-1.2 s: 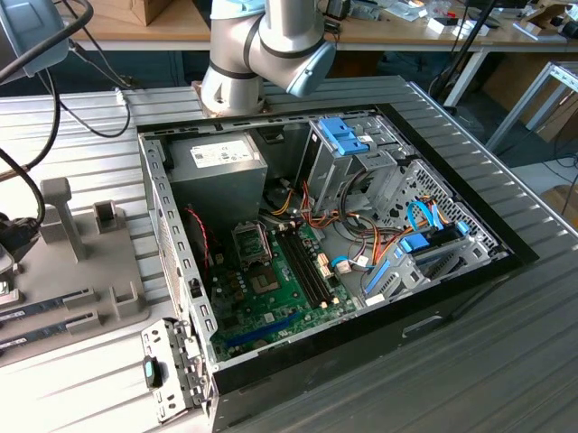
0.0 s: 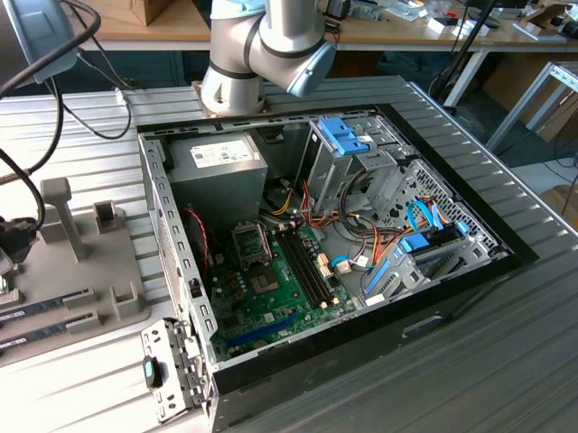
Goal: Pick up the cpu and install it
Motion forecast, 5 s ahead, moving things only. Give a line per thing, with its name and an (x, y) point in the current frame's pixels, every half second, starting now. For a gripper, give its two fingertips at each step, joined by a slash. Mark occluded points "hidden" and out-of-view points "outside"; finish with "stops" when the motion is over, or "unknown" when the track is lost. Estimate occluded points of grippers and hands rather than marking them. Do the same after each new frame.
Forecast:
gripper: (3, 274)/outside outside (0, 283)/outside (0, 284)/outside (6, 283)/outside (7, 284)/outside stops

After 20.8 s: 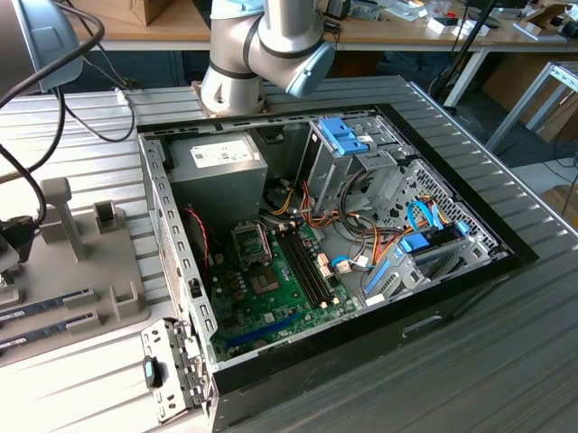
gripper: (4, 278)/outside (3, 277)/outside (2, 275)/outside (2, 275)/outside (1, 274)/outside (0, 273)/outside outside outside stops

